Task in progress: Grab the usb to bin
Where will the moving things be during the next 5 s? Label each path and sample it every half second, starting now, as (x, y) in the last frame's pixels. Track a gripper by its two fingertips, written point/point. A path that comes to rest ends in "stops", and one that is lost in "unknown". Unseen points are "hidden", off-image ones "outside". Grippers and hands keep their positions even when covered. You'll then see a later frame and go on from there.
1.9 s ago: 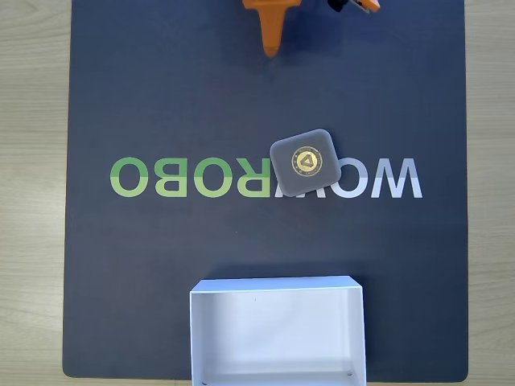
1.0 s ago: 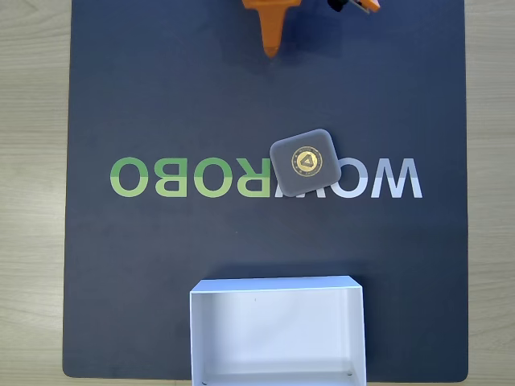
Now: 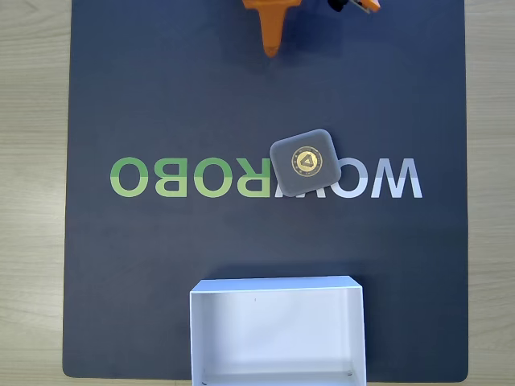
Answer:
grey square case with gold emblem: (306, 162) (306, 162) (306, 162) (306, 162) (306, 162) (306, 162) (306, 162) (306, 162) (304, 162) (323, 208) (251, 240)
gripper: (271, 48)/(271, 48) (270, 45)/(270, 45) (273, 75)/(273, 76) (282, 101)/(282, 104) (275, 92)/(320, 158) (275, 107)/(317, 167) (288, 105)/(330, 159) (290, 120)/(330, 171) (292, 127)/(314, 159) (308, 173)/(338, 212) (238, 199)/(261, 260)

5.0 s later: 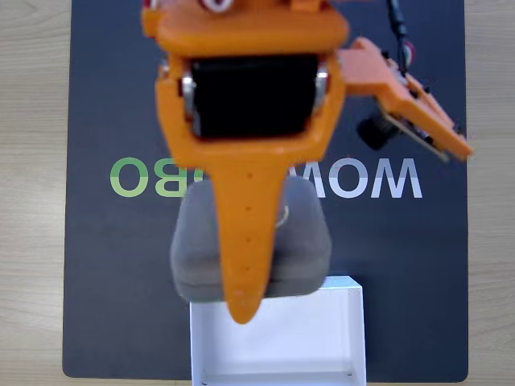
grey square case with gold emblem: (251, 240) (210, 275) (217, 344) (239, 356) (264, 356) (275, 337) (273, 325) stops
gripper: (238, 199)/(261, 260) (195, 164)/(191, 227) (232, 322)/outside (249, 346)/outside (263, 346)/outside (271, 311)/(294, 357) (270, 291)/(305, 363) (271, 304)/outside (251, 259)/(287, 336) (253, 144)/(253, 145) (274, 60)/(275, 60)

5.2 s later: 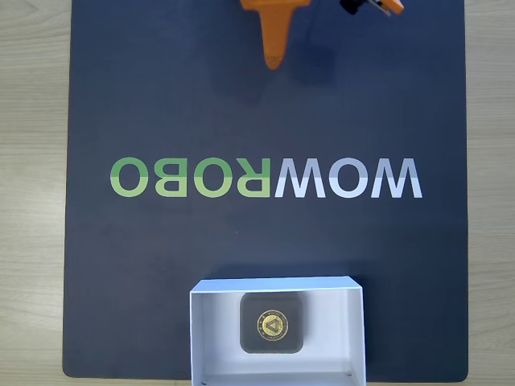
gripper: (273, 57)/(273, 57) (268, 52)/(268, 53) (264, 45)/(264, 45) stops

